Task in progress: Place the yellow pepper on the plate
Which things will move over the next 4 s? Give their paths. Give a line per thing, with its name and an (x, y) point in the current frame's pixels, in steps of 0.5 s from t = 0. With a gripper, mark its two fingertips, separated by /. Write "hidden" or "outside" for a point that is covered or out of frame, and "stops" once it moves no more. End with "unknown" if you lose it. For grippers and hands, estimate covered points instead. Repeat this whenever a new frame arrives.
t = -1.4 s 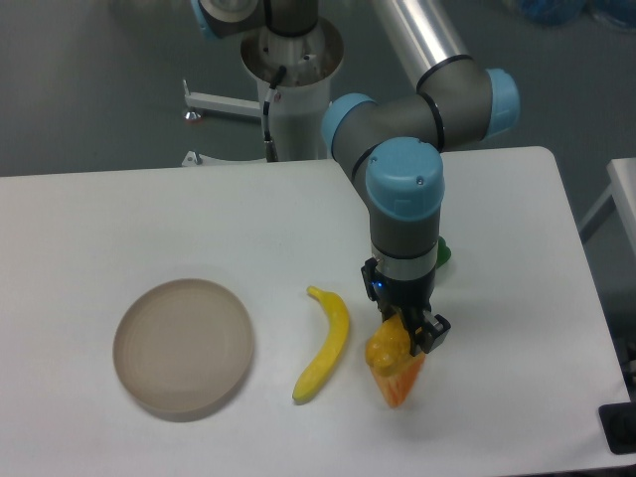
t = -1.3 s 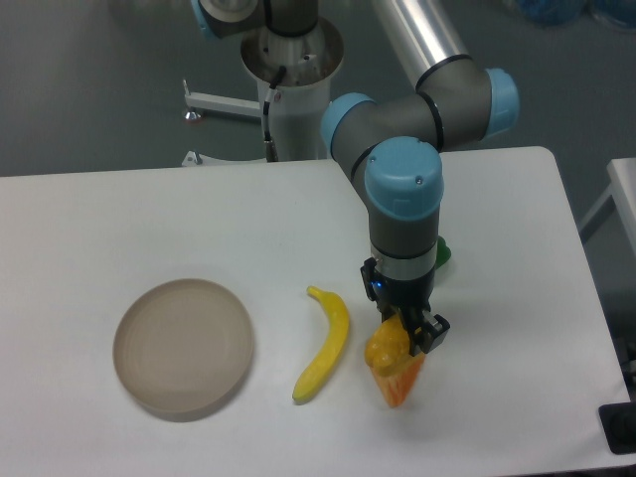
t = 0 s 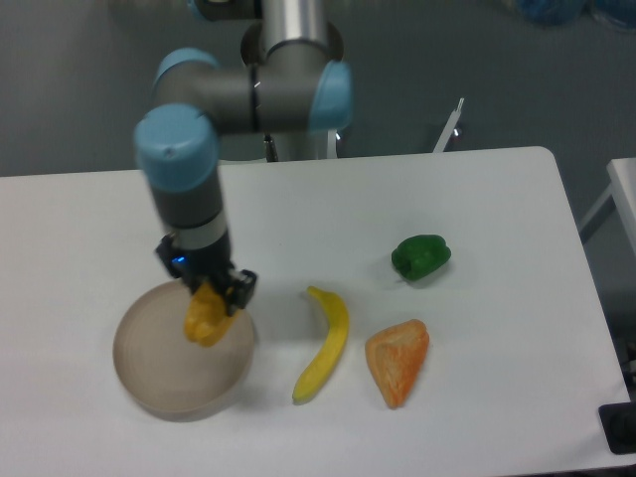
yellow pepper: (209, 315) (177, 336) (177, 344) (181, 341) stops
gripper: (228, 307)/(198, 294) (195, 330)/(165, 321) (195, 337)/(166, 329) (198, 332)/(170, 323) (198, 333)/(171, 324) (206, 334)/(157, 317) (231, 328)/(182, 307) (348, 335)/(305, 302) (395, 344)/(353, 307)

